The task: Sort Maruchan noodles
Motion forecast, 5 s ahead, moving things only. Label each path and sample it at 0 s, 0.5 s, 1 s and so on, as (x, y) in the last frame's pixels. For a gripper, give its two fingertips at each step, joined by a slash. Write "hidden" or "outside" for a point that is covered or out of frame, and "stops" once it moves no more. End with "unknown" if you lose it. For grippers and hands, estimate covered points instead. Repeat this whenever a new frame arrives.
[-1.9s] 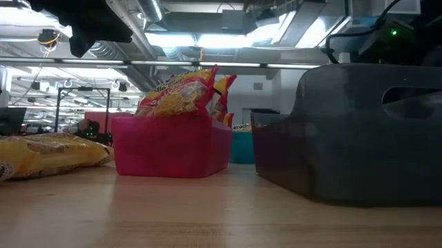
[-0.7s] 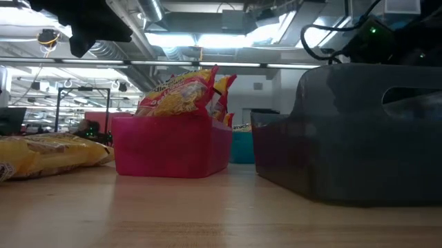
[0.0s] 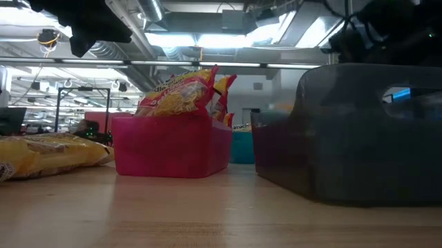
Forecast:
blue-edged Maruchan noodle packet: (293, 116) (268, 83) (253, 105) (249, 114) (245, 124) (244, 129) (243, 130) (243, 130) (243, 131) (242, 132) (242, 134)
robot's right gripper: (318, 105)/(318, 105) (286, 79)/(286, 79) (266, 95)/(266, 95) (259, 110)/(259, 110) (260, 123)/(260, 123) (261, 130)/(261, 130) (260, 129)/(261, 129) (258, 128)/(265, 128) (264, 118)/(272, 118) (246, 133)/(254, 139) (242, 139)/(247, 141)

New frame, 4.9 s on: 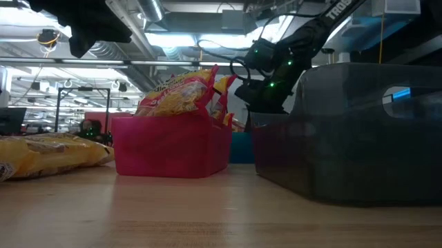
robot's left gripper: (131, 39)/(132, 35) (131, 40)/(132, 36) (131, 40)/(131, 35) (129, 42)/(130, 37) (128, 44)/(128, 40) (128, 44)/(128, 40) outside outside outside outside (342, 0)/outside
robot's right gripper: (244, 137)/(249, 139) (251, 144)/(254, 146) (248, 110)/(251, 112) (347, 83)/(349, 85) outside outside (406, 94)/(413, 105) (345, 35)/(349, 43) (388, 71)/(388, 77) (435, 124)/(427, 130) outside

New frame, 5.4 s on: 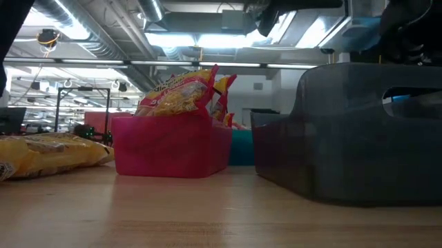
blue-edged Maruchan noodle packet: hidden hidden hidden (356, 61) (348, 53) (347, 46) (349, 45) (350, 45) (350, 45) (352, 36) (354, 24)
robot's left gripper: (342, 0)/outside (331, 18)/(335, 11) (316, 34)/(320, 29) (309, 24)/(313, 20) (308, 22)/(311, 17) (309, 21)/(313, 16) (306, 27)/(309, 22) (304, 28)/(307, 23) (309, 9)/(311, 3) (304, 18)/(307, 13) (302, 22)/(304, 17)
robot's right gripper: outside/(440, 164) (441, 162)/(441, 162) (376, 78)/(376, 78) (361, 37)/(361, 37) (346, 21)/(346, 21) (347, 18)/(347, 18) (351, 16)/(351, 16) (353, 16)/(353, 16) (351, 17)/(351, 17) (349, 18)/(349, 18) outside

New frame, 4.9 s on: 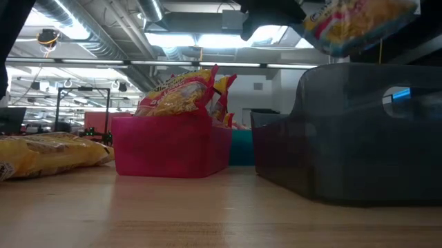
blue-edged Maruchan noodle packet: (354, 23) (351, 28) (338, 38) (308, 60) (284, 79) (267, 91) (259, 92) (256, 99) (249, 108) (244, 116) (244, 118)
robot's left gripper: (302, 22)/(305, 17) (301, 23)/(304, 19) (291, 36)/(291, 36) (284, 44)/(284, 44) (271, 58)/(271, 58) (256, 69)/(256, 69) (239, 64)/(239, 64) (222, 73)/(222, 73) (197, 54)/(197, 54) (194, 51)/(194, 51) (160, 32)/(160, 32)
robot's right gripper: outside (340, 1)/(340, 1) (326, 4)/(326, 4) (303, 35)/(303, 35) (285, 53)/(285, 53) (270, 68)/(270, 68) (259, 68)/(259, 68) (255, 75)/(255, 75) (246, 95)/(246, 95) (243, 95)/(243, 95) (242, 83)/(248, 86)

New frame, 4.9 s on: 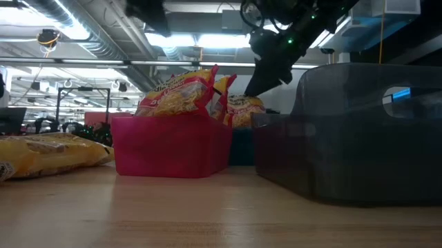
blue-edged Maruchan noodle packet: (244, 118) (244, 118) (244, 119) (240, 126) stops
robot's left gripper: (170, 37)/(170, 37) (127, 33)/(127, 33) (111, 48)/(111, 48) (112, 45)/(112, 45) (111, 46)/(111, 46) (87, 38)/(87, 38) (82, 34)/(82, 34) (95, 32)/(95, 32) (108, 53)/(108, 53) (49, 66)/(49, 65) (22, 116)/(26, 114)
robot's right gripper: (245, 94)/(249, 96) (237, 76)/(243, 83) (233, 116)/(234, 116) (235, 135)/(235, 135) (225, 108)/(225, 108) (293, 30)/(293, 30) outside outside outside outside outside

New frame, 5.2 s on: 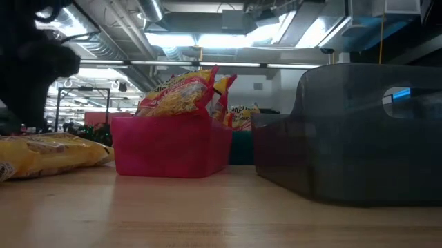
yellow Maruchan noodle packet: (72, 151) (73, 151) (74, 151) (77, 152) (96, 114) (103, 137) (104, 153) stops
robot's left gripper: (29, 126)/(37, 124) (51, 134)/(59, 130) (52, 151)/(56, 150) (65, 149)/(65, 149) (106, 87)/(106, 87) (156, 16)/(156, 16) (101, 46)/(102, 46) (55, 115)/(59, 114) (50, 127)/(55, 128) (74, 143)/(81, 141) (81, 146)/(88, 145)

